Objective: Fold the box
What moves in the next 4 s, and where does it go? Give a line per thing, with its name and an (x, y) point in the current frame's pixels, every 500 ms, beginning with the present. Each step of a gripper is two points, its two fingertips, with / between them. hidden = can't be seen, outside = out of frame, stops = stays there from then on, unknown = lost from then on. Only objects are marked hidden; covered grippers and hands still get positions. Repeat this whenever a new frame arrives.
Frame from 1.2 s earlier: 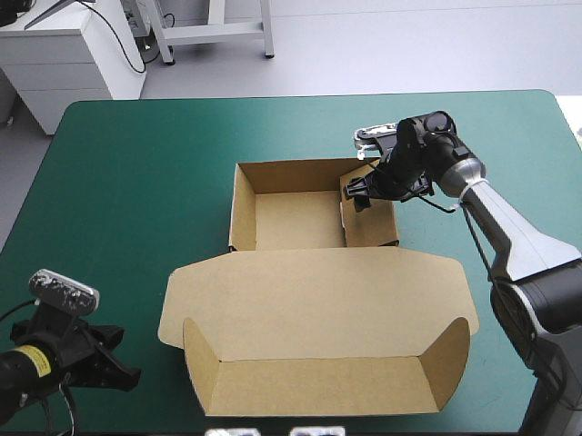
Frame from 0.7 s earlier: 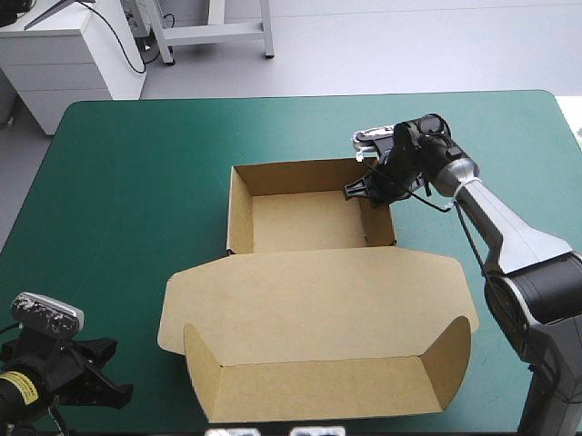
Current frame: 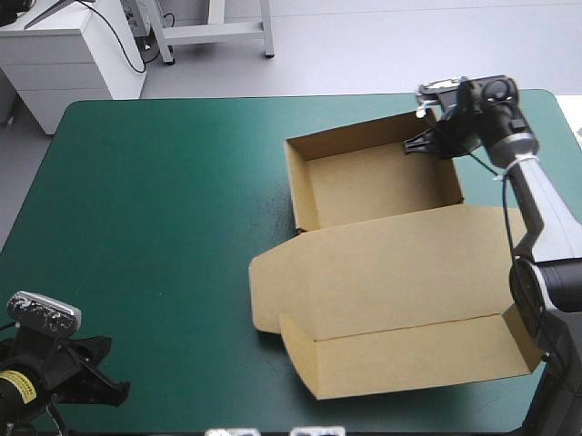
open cardboard box: (391, 268) (482, 242) (486, 241) (486, 251) (486, 257) stops
left gripper: (111, 340)/(129, 384) (110, 338)/(128, 383) (111, 333)/(130, 380) (111, 333)/(130, 380) (111, 333)/(130, 380) (113, 332)/(132, 379) (125, 332)/(142, 378) (141, 348)/(158, 387) (145, 360)/(163, 394)
right gripper: (406, 146)/(435, 153) (537, 135)/(566, 151) (545, 142)/(569, 165) (555, 128)/(570, 149) (557, 111)/(567, 130) (526, 113)/(539, 126) (456, 218)/(476, 204) (460, 351)/(480, 305) (447, 413)/(467, 362)

